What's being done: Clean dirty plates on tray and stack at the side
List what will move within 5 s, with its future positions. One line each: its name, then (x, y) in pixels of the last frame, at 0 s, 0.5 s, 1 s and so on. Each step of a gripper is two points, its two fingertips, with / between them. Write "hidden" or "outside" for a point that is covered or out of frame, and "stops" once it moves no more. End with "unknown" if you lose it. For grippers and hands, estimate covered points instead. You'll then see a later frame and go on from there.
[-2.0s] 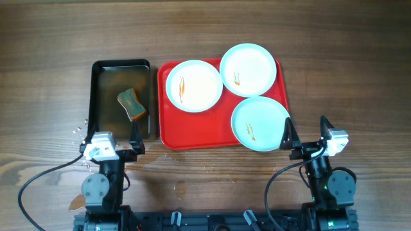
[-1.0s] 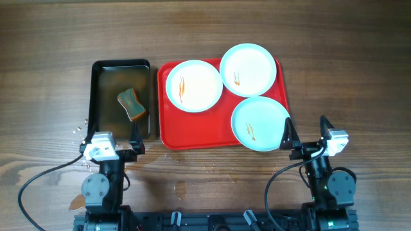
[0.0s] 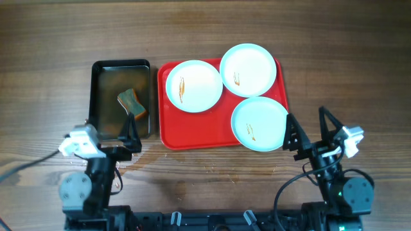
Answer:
light blue plate: (194, 86) (194, 86) (194, 86) (192, 91) (189, 95) (187, 99) (187, 96) (185, 99) (185, 100) (189, 99) (196, 97)
robot's left gripper: (95, 118)/(130, 115) (104, 97)/(138, 87) (120, 94)/(149, 82) (98, 98)/(122, 78) (98, 98)/(122, 78) (98, 100)/(123, 79) (106, 109)/(127, 92) (112, 113)/(131, 96) (112, 113)/(131, 96) (112, 114)/(128, 99) (124, 112)/(136, 99)
robot's right gripper: (290, 114)/(320, 107) (273, 76)/(302, 74) (239, 44)/(262, 48) (211, 80)/(221, 83) (217, 92)/(223, 94) (210, 106)/(215, 107) (202, 94)/(216, 93) (212, 96)/(213, 96) (212, 102)/(212, 102) (221, 103)/(221, 103) (223, 101)/(223, 101)

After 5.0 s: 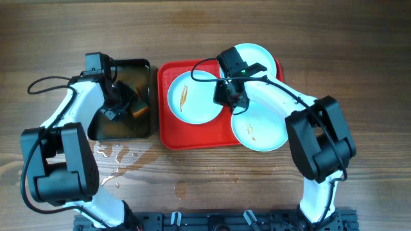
green and orange sponge: (136, 103) (136, 104) (132, 101) (153, 95) (176, 91) (183, 96) (189, 103) (191, 105) (193, 97) (190, 104) (182, 94)
robot's left gripper: (124, 112)/(136, 99) (128, 107)/(137, 98) (132, 105)/(132, 105) (143, 86)/(144, 86) (180, 85)/(180, 85) (183, 99)/(183, 99) (191, 90)/(191, 90) (183, 107)/(183, 107) (187, 91)/(187, 91) (199, 104)/(199, 104) (181, 100)/(181, 100)

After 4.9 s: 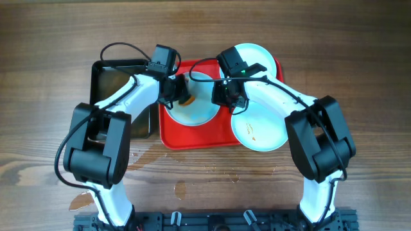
green and orange sponge: (185, 95) (171, 92) (157, 88) (145, 85) (137, 85) stops
light blue plate: (193, 99) (190, 98) (188, 98) (188, 94) (196, 74) (201, 65) (226, 63) (256, 62) (316, 69) (317, 78) (318, 82)
robot's left gripper: (182, 93)/(182, 93) (191, 111)/(191, 111) (181, 101)/(181, 101) (138, 82)/(138, 82) (134, 83)/(134, 83) stops
robot's right gripper: (220, 101)/(220, 101) (217, 98)/(221, 99) (218, 99)/(218, 99) (217, 93)/(217, 93) (226, 75)/(226, 75) (220, 64)/(220, 64) (214, 70)/(214, 70) (256, 59)/(256, 59) (349, 74)/(350, 74) (341, 93)/(346, 97) (298, 77)/(307, 82)

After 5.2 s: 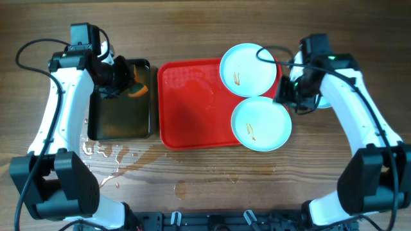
green and orange sponge: (137, 84) (137, 84) (137, 84) (137, 82) (145, 82) (180, 84) (182, 100) (191, 113) (183, 108) (184, 107) (207, 104)
light blue plate: (261, 124) (259, 124) (245, 124) (210, 111) (203, 105) (198, 104) (197, 107) (198, 110) (195, 106) stops
robot's left gripper: (134, 82)/(134, 82) (134, 81)/(134, 81) (134, 82)/(134, 81) (133, 80)/(133, 79) (142, 78)/(142, 78) (182, 81)/(182, 81) (183, 98)/(183, 98) (192, 112)/(192, 112) (188, 109)/(189, 109) (172, 102)/(172, 102) (210, 103)/(210, 103)
robot's right gripper: (275, 100)/(286, 104) (285, 126)/(294, 128) (283, 128)/(283, 128) (220, 111)/(222, 111) (229, 110)/(238, 112) (224, 113)/(225, 113) (224, 113)/(224, 113) stops

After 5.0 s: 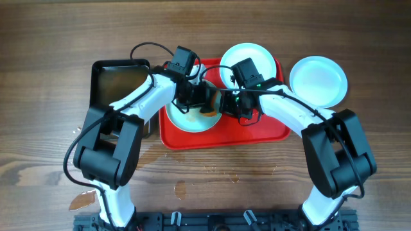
green and orange sponge: (209, 104) (191, 102) (194, 112) (188, 104) (174, 112) (176, 90) (167, 90) (157, 90) (149, 90) (143, 92) (137, 93)
light blue plate: (194, 105) (193, 108) (192, 113) (192, 109) (191, 114) (191, 106) (198, 102) (204, 97) (210, 90) (216, 76) (222, 63)
robot's left gripper: (209, 102)/(209, 102) (182, 99)/(182, 99) (211, 108)/(211, 108) (184, 100)/(184, 100) (163, 112)/(164, 112) (158, 82)/(159, 82) (172, 88)/(172, 88) (158, 87)/(158, 87) (133, 85)/(133, 85) stops
robot's right gripper: (222, 111)/(222, 111) (221, 111)/(221, 111) (221, 111)/(221, 111) (221, 111)/(221, 111) (219, 111)/(220, 111) (220, 111)/(220, 111) (214, 105)/(221, 108) (218, 108)/(218, 108) (258, 103)/(258, 103) (243, 78)/(244, 78) (243, 68)/(243, 68)

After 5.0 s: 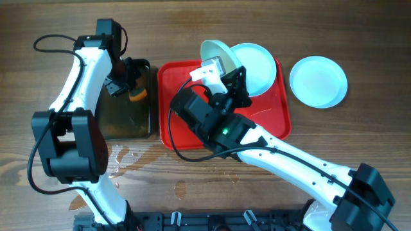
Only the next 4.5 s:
green and orange sponge: (137, 93) (137, 96) (137, 96) (137, 96) (137, 96) (137, 96) (137, 96) (137, 95) (139, 93) (165, 85)
light blue plate: (222, 63) (265, 62) (326, 73) (318, 81) stops
light blue plate: (248, 70) (248, 70) (248, 70) (248, 70) (248, 70) (235, 96) (220, 113) (217, 115) (213, 113) (209, 94)
robot's left gripper: (133, 88)/(133, 87) (133, 91)/(133, 91) (133, 91)/(133, 91) (133, 91)/(133, 91) (133, 91)/(133, 91) (133, 91)/(133, 91) (133, 90)/(133, 90) (133, 90)/(133, 90) (134, 89)/(134, 89) (166, 76)/(166, 76)
robot's right gripper: (243, 68)/(243, 68) (271, 76)/(271, 76) (349, 92)/(349, 92) (317, 82)/(330, 94) (264, 75)/(275, 79) (264, 102)/(264, 102) (238, 93)/(255, 91) (233, 103)/(240, 100) (236, 106)/(236, 106) (235, 97)/(236, 97)

